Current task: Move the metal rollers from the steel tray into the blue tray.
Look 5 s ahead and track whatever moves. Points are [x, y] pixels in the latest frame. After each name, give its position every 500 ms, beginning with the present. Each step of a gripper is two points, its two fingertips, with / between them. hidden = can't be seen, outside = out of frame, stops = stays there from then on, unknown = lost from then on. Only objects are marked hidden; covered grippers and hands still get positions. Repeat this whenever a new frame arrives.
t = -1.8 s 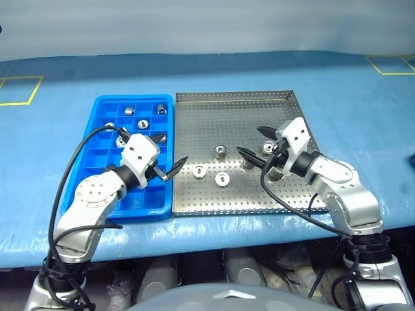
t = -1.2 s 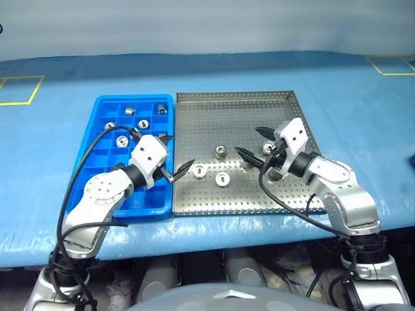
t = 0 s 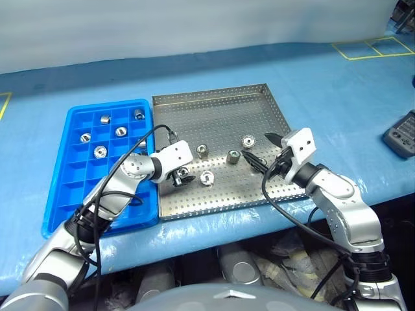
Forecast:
metal roller: [183, 172] [182, 173] [178, 170] [161, 158] [117, 159] [108, 151] [112, 143] [118, 148] [108, 151] [67, 178] [60, 183]
metal roller: [207, 178] [206, 178] [204, 178] [204, 178] hidden hidden hidden hidden [227, 181] [198, 179] [193, 180]
metal roller: [202, 151] [201, 151] [200, 152] [200, 152] hidden hidden [237, 155] hidden [228, 154] hidden [188, 153]
metal roller: [233, 157] [231, 157] [229, 157] [233, 158] [256, 164] [264, 167] [264, 167] [265, 167] [256, 165] [222, 157] [217, 156]
metal roller: [259, 165] [257, 165] [255, 165] [255, 165] hidden hidden hidden hidden hidden [248, 163] [243, 162]
metal roller: [248, 142] [247, 142] [244, 141] [250, 143] [278, 153] [286, 157] [285, 157] [286, 157] hidden [237, 141] [231, 141]
left gripper: [182, 157]/[196, 177] [184, 166]/[193, 180] [181, 163]/[190, 175] [161, 150]/[172, 160] [113, 151]/[129, 156] [104, 143]/[119, 146] [106, 136]/[120, 139] [102, 133]/[126, 136] [204, 130]/[220, 148] [207, 157]/[223, 178] [196, 171]/[208, 186]
right gripper: [241, 151]/[264, 134] [241, 149]/[264, 132] [241, 146]/[264, 129] [233, 152]/[253, 132] [194, 182]/[204, 154] [185, 195]/[190, 164] [184, 197]/[189, 166] [185, 194]/[191, 163] [224, 177]/[239, 152] [246, 174]/[267, 154] [244, 169]/[265, 148]

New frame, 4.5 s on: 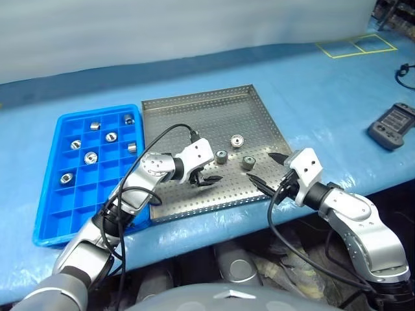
metal roller: [67, 178] [60, 183] [65, 180] [66, 179] [96, 159] [120, 145] [122, 144] [119, 148] [99, 158] [78, 171] [65, 181]
metal roller: [198, 179] [193, 180] [195, 176] [186, 162] [126, 167] [95, 187] [93, 184] [104, 188] [88, 202] [71, 217] [60, 229]
metal roller: hidden [188, 153] [192, 152] [193, 152] [218, 154] hidden hidden hidden [214, 153] [204, 152] [193, 153]
metal roller: [222, 157] [217, 156] [221, 157] [222, 157] hidden hidden hidden hidden [244, 161] [233, 159] [222, 157]
metal roller: [248, 163] [243, 162] [248, 163] [249, 163] hidden hidden hidden hidden [270, 172] [260, 167] [249, 163]
metal roller: [237, 141] [231, 141] [236, 141] [237, 141] [266, 149] [289, 157] hidden [288, 158] [270, 150] [250, 144] [238, 141]
left gripper: [207, 157]/[223, 178] [196, 171]/[208, 186] [196, 167]/[205, 181] [187, 155]/[198, 166] [124, 159]/[139, 166] [91, 179]/[107, 184] [85, 174]/[104, 178] [102, 161]/[130, 168] [173, 136]/[194, 150] [200, 132]/[218, 148] [195, 141]/[209, 154]
right gripper: [246, 174]/[267, 154] [244, 169]/[265, 148] [240, 168]/[260, 147] [228, 170]/[246, 148] [206, 172]/[219, 147] [192, 175]/[201, 148] [192, 176]/[200, 149] [198, 176]/[208, 149] [222, 171]/[238, 148] [233, 168]/[253, 146] [234, 166]/[255, 144]

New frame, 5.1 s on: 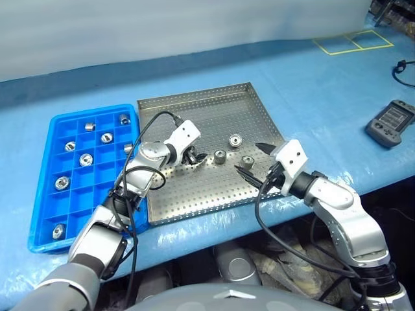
metal roller: [62, 183] [64, 181] [65, 181] hidden hidden [115, 150] hidden hidden [102, 155] [101, 156] [100, 157]
metal roller: [58, 231] [60, 229] [60, 229] hidden [82, 207] hidden hidden hidden hidden hidden hidden
metal roller: [191, 153] [192, 152] [181, 149] [155, 145] [117, 146] [111, 161] [123, 165] [128, 170] hidden hidden hidden
metal roller: [220, 157] [222, 157] [225, 157] [232, 158] [243, 161] hidden hidden hidden [253, 163] [251, 163] [249, 163]
metal roller: [247, 163] [249, 163] [250, 163] hidden hidden hidden hidden hidden [277, 178] hidden hidden
metal roller: [235, 141] [237, 141] [237, 141] hidden hidden [284, 155] [283, 155] [285, 155] hidden hidden hidden
left gripper: [194, 143]/[207, 155] [193, 143]/[203, 153] [182, 141]/[191, 151] [155, 137]/[166, 147] [115, 139]/[128, 149] [108, 155]/[124, 161] [120, 158]/[135, 165] [113, 140]/[141, 145] [190, 137]/[209, 159] [187, 139]/[206, 160] [183, 140]/[203, 161]
right gripper: [234, 166]/[255, 144] [232, 165]/[253, 144] [228, 164]/[248, 143] [220, 166]/[237, 143] [209, 167]/[224, 143] [203, 169]/[215, 143] [204, 170]/[217, 144] [209, 163]/[223, 139] [235, 161]/[254, 143] [235, 162]/[252, 147] [236, 162]/[250, 152]

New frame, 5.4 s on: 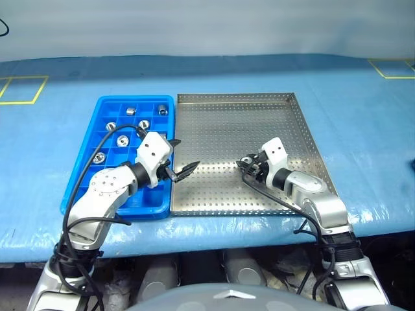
metal roller: [99, 158] [100, 157] [115, 149] [122, 145] [123, 144] hidden [98, 157] [87, 164] [83, 167] [87, 164] [87, 165]
metal roller: hidden hidden [106, 185] [107, 184] [108, 183] hidden hidden [76, 211] [75, 212] [78, 209] hidden
metal roller: hidden hidden [132, 167] [133, 167] [133, 167] hidden hidden [99, 185] [97, 186] [102, 183] hidden
metal roller: [247, 163] [236, 156] [187, 141] [161, 139] [160, 146] [161, 150] hidden hidden hidden hidden hidden
metal roller: hidden hidden [296, 181] [298, 183] [299, 185] hidden [276, 172] [265, 165] [261, 163] [264, 162] [237, 144]
metal roller: hidden hidden [291, 160] [292, 162] [293, 163] hidden [269, 151] [257, 146] [253, 144] [257, 146] hidden
left gripper: [181, 141]/[200, 161] [167, 142]/[188, 161] [110, 147]/[141, 159] [87, 151]/[122, 159] [89, 150]/[124, 159] [137, 130]/[166, 144] [187, 124]/[208, 143] [193, 126]/[214, 146] [193, 129]/[213, 148] [189, 129]/[209, 148] [161, 140]/[183, 159]
right gripper: [236, 162]/[248, 155] [225, 156]/[237, 148] [177, 144]/[187, 133] [151, 144]/[160, 131] [146, 148]/[159, 131] [202, 124]/[218, 106] [252, 148]/[275, 136] [258, 165]/[280, 153] [254, 168]/[270, 157] [256, 165]/[272, 156] [226, 150]/[242, 139]

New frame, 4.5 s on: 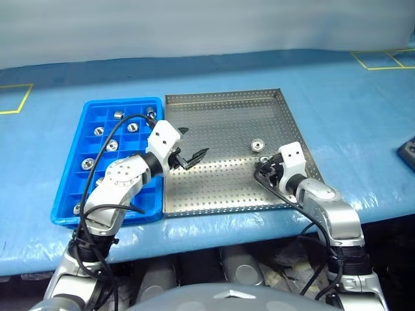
metal roller: [88, 164] [89, 164] [114, 150] [122, 145] [118, 147] [115, 148] [97, 159] [87, 164] [90, 162] [88, 163] [113, 149]
metal roller: [78, 209] hidden [108, 184] [108, 183] hidden hidden [78, 208] [77, 209] [79, 207] hidden [103, 187]
metal roller: [102, 183] hidden [133, 167] [134, 165] hidden hidden [102, 183] [102, 183] [104, 182] hidden [129, 168]
metal roller: hidden hidden [161, 151] [161, 151] [157, 152] [154, 153] [138, 156] [130, 161] [132, 160] hidden [157, 152]
metal roller: [265, 162] [234, 146] [180, 162] [156, 174] [150, 183] [145, 192] hidden hidden hidden [126, 205] [144, 195]
metal roller: [257, 146] hidden [290, 160] [291, 161] hidden hidden [260, 147] [260, 148] [261, 148] [225, 140] [185, 151]
left gripper: [189, 129]/[209, 148] [157, 142]/[179, 160] [96, 170]/[127, 182] [89, 173]/[121, 184] [121, 153]/[149, 167] [153, 133]/[177, 150] [185, 125]/[206, 143] [194, 130]/[214, 148] [191, 130]/[211, 149] [152, 134]/[176, 151] [102, 157]/[132, 172]
right gripper: [256, 165]/[272, 156] [223, 151]/[238, 140] [172, 171]/[183, 154] [164, 173]/[175, 155] [188, 155]/[204, 139] [213, 138]/[232, 123] [237, 139]/[257, 131] [245, 145]/[261, 139] [246, 148]/[261, 138] [209, 142]/[223, 132] [171, 156]/[183, 142]

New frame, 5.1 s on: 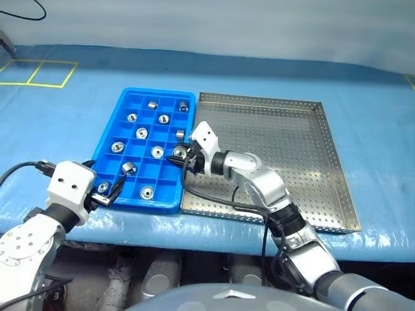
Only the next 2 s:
metal roller: [117, 147] hidden hidden [93, 160] [85, 165]
metal roller: [147, 193] [147, 192] [147, 192] [133, 201] [123, 207]
metal roller: [180, 153] [176, 161] [174, 168] [157, 173] [147, 176]
left gripper: [95, 161]/[126, 175] [112, 152]/[140, 166] [131, 140]/[158, 155] [160, 127]/[184, 143] [153, 132]/[177, 147]
right gripper: [166, 158]/[178, 144] [175, 150]/[189, 135] [189, 137]/[205, 121] [240, 144]/[262, 130] [232, 148]/[253, 129]

